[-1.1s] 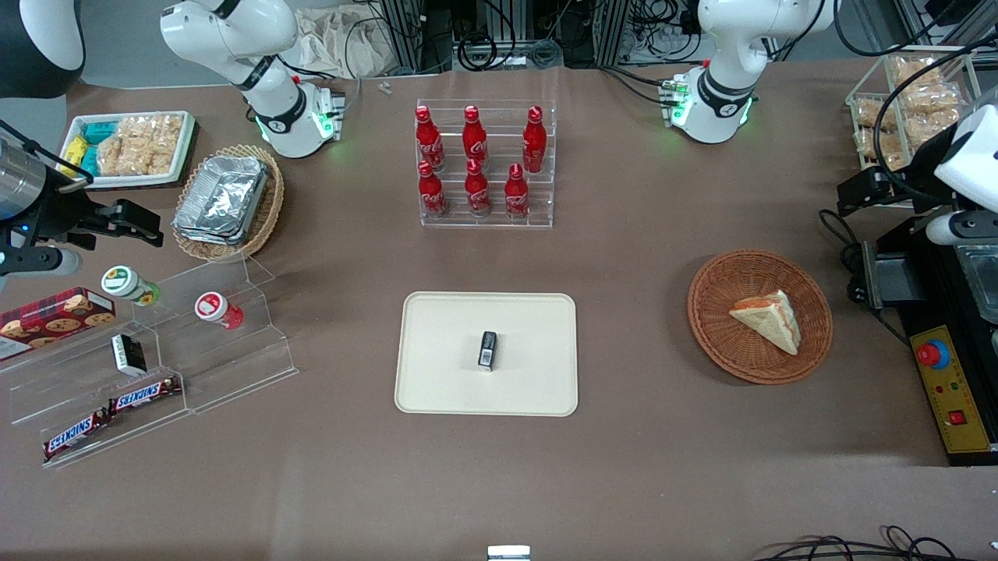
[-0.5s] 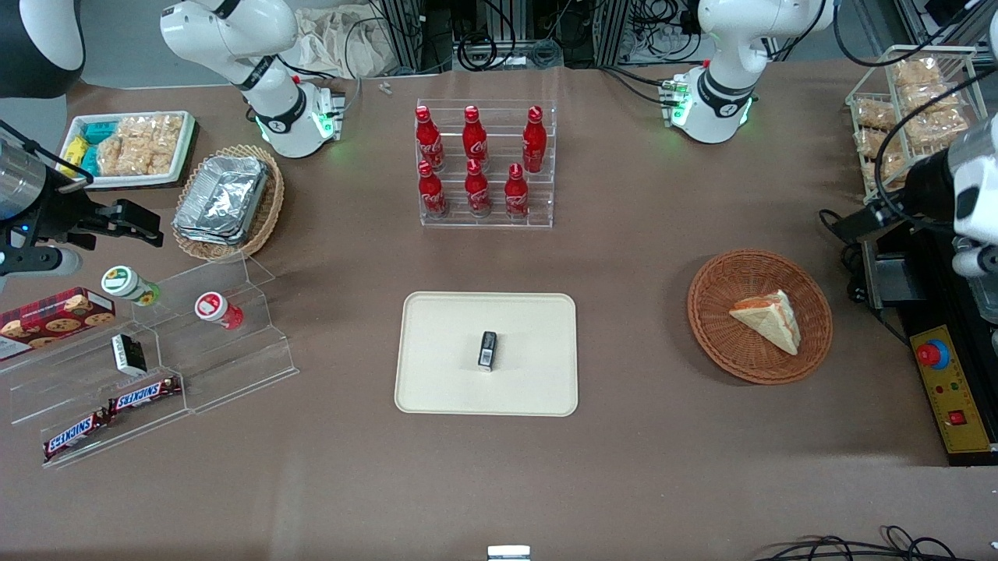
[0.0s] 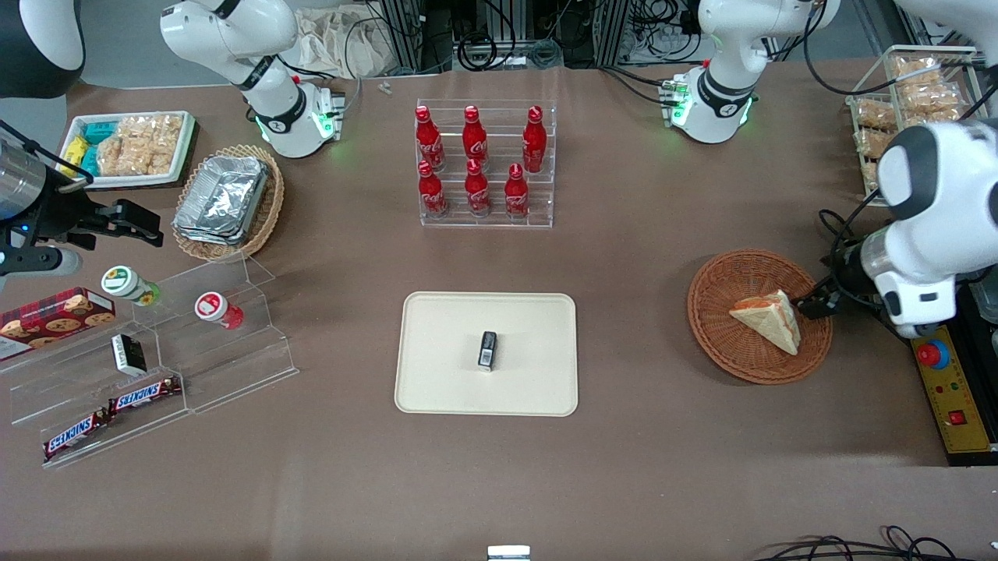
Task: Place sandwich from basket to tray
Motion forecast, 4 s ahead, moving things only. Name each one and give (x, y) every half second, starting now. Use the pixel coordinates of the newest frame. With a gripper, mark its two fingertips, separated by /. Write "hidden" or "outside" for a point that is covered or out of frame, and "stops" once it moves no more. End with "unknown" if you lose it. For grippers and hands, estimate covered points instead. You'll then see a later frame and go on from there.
triangular wrapped sandwich: (769, 319) (769, 319) (769, 319) (745, 319) (632, 313) (582, 329) (563, 347) stops
gripper: (804, 311)/(829, 272) (784, 325)/(801, 289) (775, 331)/(784, 305) (758, 328)/(764, 316) (619, 309)/(627, 306) (566, 326)/(576, 326) (559, 344)/(568, 344) (548, 363)/(586, 357) (626, 360)/(679, 351)

